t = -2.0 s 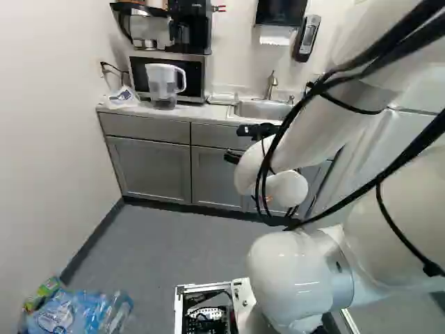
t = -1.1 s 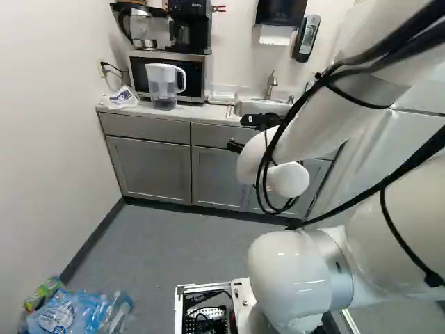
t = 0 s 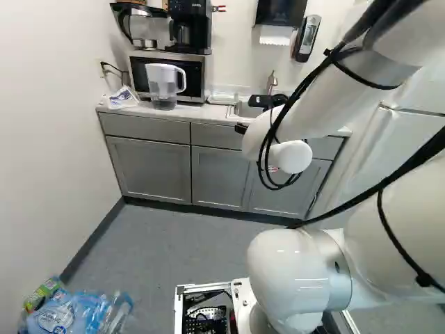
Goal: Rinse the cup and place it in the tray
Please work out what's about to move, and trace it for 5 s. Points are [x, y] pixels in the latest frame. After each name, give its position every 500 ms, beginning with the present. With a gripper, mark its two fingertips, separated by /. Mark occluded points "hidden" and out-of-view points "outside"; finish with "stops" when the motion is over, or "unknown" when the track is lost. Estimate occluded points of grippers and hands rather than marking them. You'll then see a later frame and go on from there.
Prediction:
black two-finger gripper: [236, 128]/[269, 132] [240, 122]/[273, 125] [243, 115]/[275, 119] [245, 108]/[277, 112] [246, 100]/[279, 103] [247, 93]/[281, 96] [249, 87]/[282, 90] [250, 82]/[283, 84] [250, 75]/[284, 78] [251, 68]/[286, 70] [252, 61]/[286, 63]

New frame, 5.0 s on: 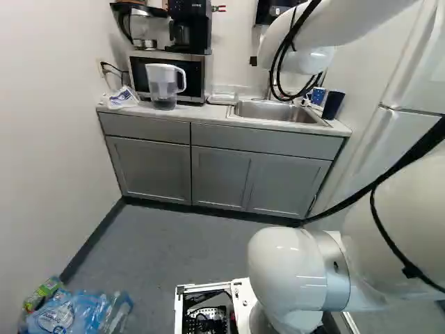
dark blue cup: [333, 105] [336, 106] [339, 108] [338, 109] [327, 108] [314, 108] [306, 109] [311, 113] [317, 116] stops
metal faucet handle: hidden hidden hidden hidden [257, 75] [242, 74] [230, 75] [229, 77] stops

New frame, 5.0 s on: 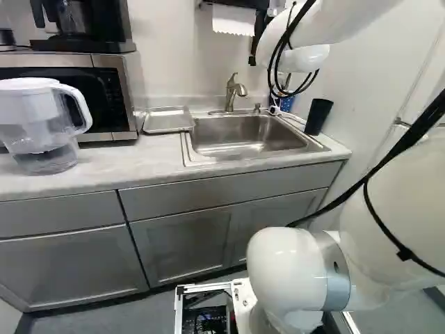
black two-finger gripper: [250, 61]/[284, 63] [246, 61]/[278, 63] [242, 65]/[272, 67] [237, 70]/[267, 71] [232, 74]/[261, 75] [233, 74]/[261, 75] [233, 73]/[260, 74] [232, 69]/[259, 71] stops

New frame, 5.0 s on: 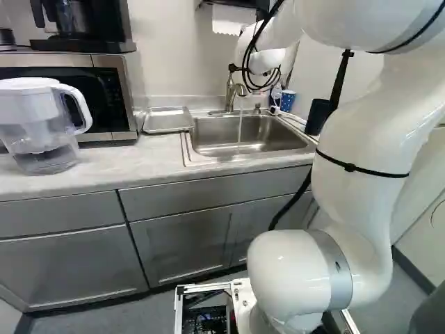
black two-finger gripper: [230, 68]/[258, 70] [229, 71]/[258, 73] [229, 79]/[259, 81] [231, 86]/[261, 88] [232, 93]/[263, 95] [234, 97]/[265, 99] [237, 99]/[268, 101] [247, 99]/[278, 101] [259, 99]/[289, 102] [271, 97]/[301, 101] [284, 97]/[312, 104]

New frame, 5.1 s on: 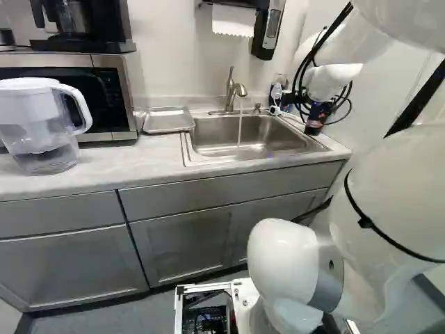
black two-finger gripper: [286, 97]/[314, 104] [290, 99]/[317, 109] [292, 100]/[319, 114] [296, 102]/[322, 120] [299, 103]/[323, 124] [302, 102]/[324, 124] [304, 102]/[325, 123] [303, 103]/[327, 121] [301, 104]/[330, 115] [302, 106]/[331, 114] [306, 107]/[330, 115]

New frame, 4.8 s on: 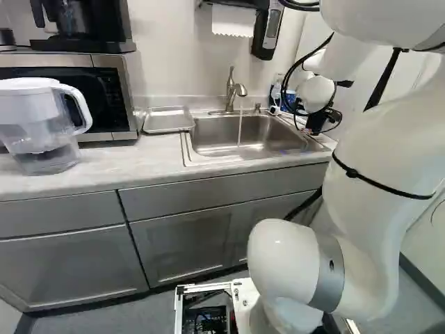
dark blue cup: [318, 116] [318, 116] [316, 116] [313, 111] [310, 104] [306, 101] [299, 102] [292, 104] [286, 108] [278, 113] [268, 119]
black two-finger gripper: [304, 106]/[330, 115] [309, 109]/[329, 115] [308, 109]/[327, 114] [305, 104]/[324, 110] [301, 98]/[321, 103] [297, 95]/[317, 99] [290, 95]/[310, 99] [282, 98]/[303, 102] [275, 102]/[297, 105] [268, 106]/[290, 110] [258, 111]/[280, 114]

